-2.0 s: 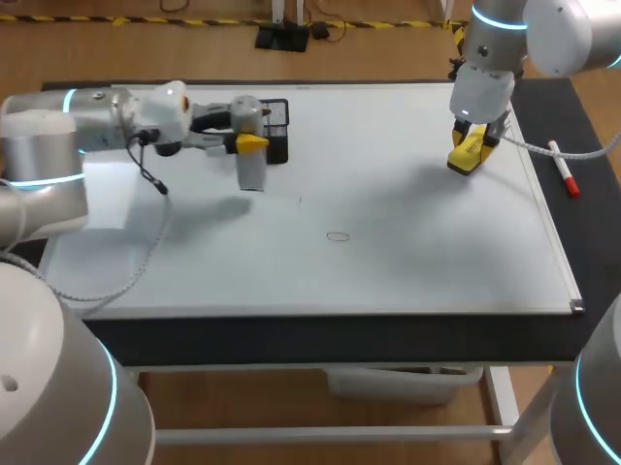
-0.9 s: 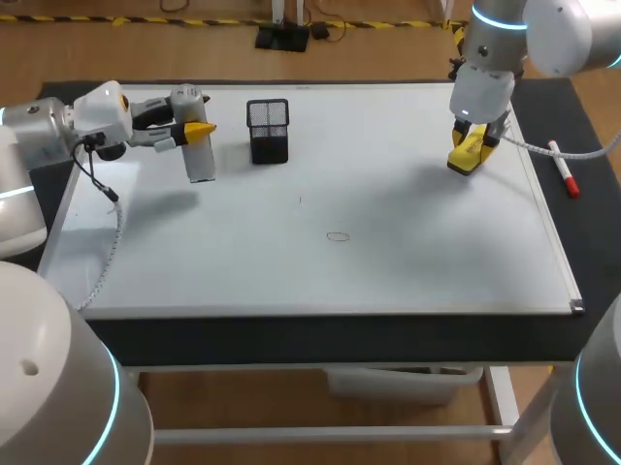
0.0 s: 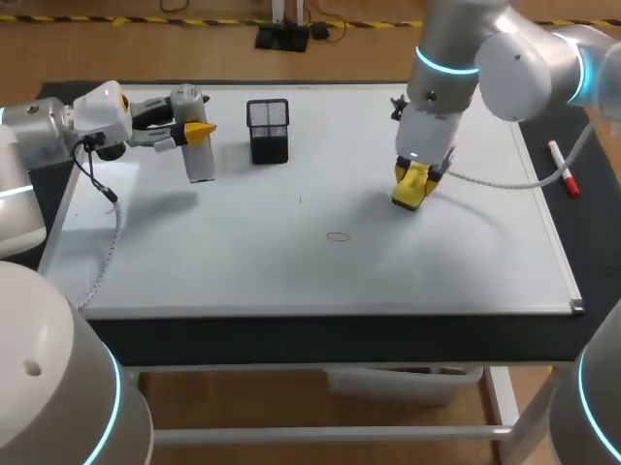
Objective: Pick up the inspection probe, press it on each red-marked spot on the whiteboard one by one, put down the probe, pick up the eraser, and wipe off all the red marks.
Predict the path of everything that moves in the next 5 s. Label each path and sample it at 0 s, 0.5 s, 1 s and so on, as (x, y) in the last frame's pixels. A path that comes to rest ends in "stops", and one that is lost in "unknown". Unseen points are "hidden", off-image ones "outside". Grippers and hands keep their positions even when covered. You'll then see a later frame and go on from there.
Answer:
yellow whiteboard eraser: (414, 185) (379, 201) (340, 218) (324, 227) (324, 229) (333, 228) (350, 230) (359, 220) (367, 212) (369, 202) (384, 170)
robot's right gripper: (418, 184) (384, 197) (343, 216) (324, 226) (324, 229) (335, 227) (354, 229) (360, 224) (370, 209) (371, 204) (387, 168)

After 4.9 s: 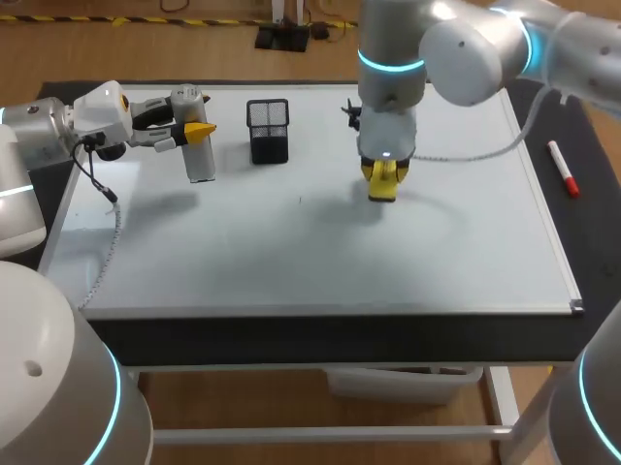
yellow whiteboard eraser: (383, 177) (387, 139) (379, 123) (367, 118) (358, 116) (356, 118) stops
robot's right gripper: (385, 177) (389, 139) (381, 122) (367, 115) (358, 117) (354, 118) (355, 120) (358, 120) (370, 116) (392, 102) (409, 87)

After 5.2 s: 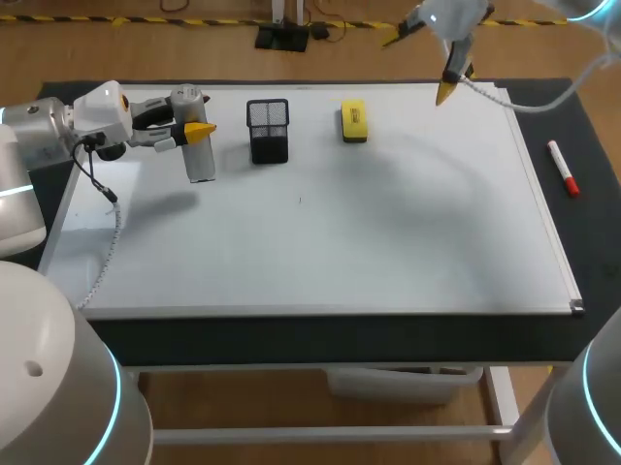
gray cylindrical inspection probe: (194, 134) (194, 134) (195, 129) (202, 104) (216, 73) (233, 67) (250, 60) (258, 65) (260, 72) (261, 80) (264, 88)
robot's left gripper: (203, 111) (203, 111) (203, 111) (213, 78) (228, 38) (251, 24) (263, 35) (269, 44) (270, 48) (271, 56) (274, 65)

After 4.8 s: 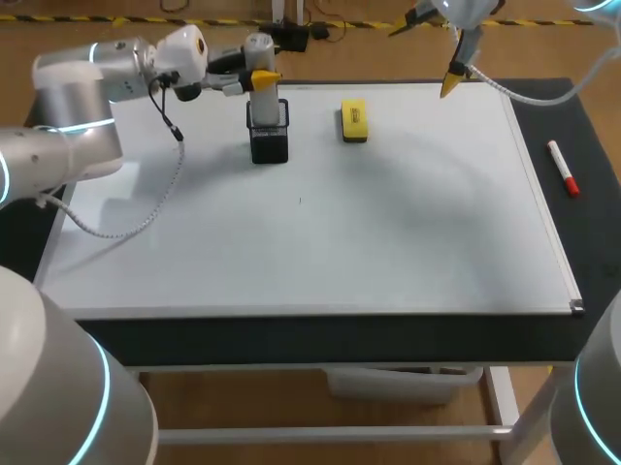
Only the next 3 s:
gray cylindrical inspection probe: (263, 84) (265, 94) (267, 100) (268, 105) stops
robot's left gripper: (273, 61) (275, 71) (277, 79) (278, 83) (279, 84) (277, 84) (265, 74)

